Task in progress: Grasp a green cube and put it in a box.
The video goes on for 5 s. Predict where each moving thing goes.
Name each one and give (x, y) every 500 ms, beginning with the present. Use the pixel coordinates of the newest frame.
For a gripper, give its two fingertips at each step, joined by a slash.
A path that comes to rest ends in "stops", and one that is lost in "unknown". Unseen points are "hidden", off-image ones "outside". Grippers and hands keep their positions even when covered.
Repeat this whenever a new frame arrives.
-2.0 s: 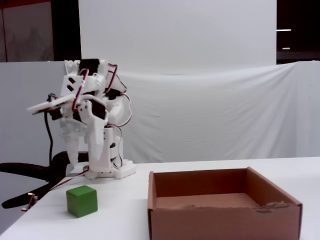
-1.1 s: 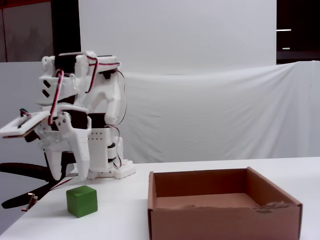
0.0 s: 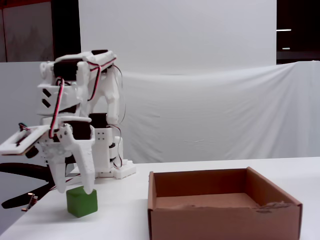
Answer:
green cube: (82, 201) (83, 201) (83, 201) (82, 200) (80, 200) (82, 196) (98, 177) (144, 155) (171, 163) (183, 178) (185, 189)
gripper: (62, 193)/(89, 194) (66, 196)/(93, 197) (68, 200)/(94, 203) (69, 200)/(92, 203) (70, 200)/(90, 203) (72, 197)/(90, 200) (86, 178)/(109, 179) (131, 159)/(159, 154) (158, 168)/(185, 163) (171, 183)/(197, 178) (173, 194)/(198, 190)

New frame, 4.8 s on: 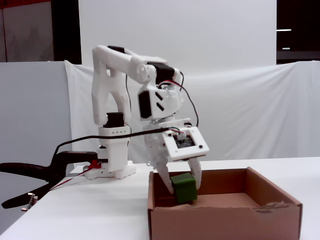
gripper: (172, 193)/(198, 189) (174, 196)/(199, 191) (140, 164)/(170, 157) (103, 144)/(134, 135) (82, 170)/(101, 165) (80, 183)/(96, 180) stops

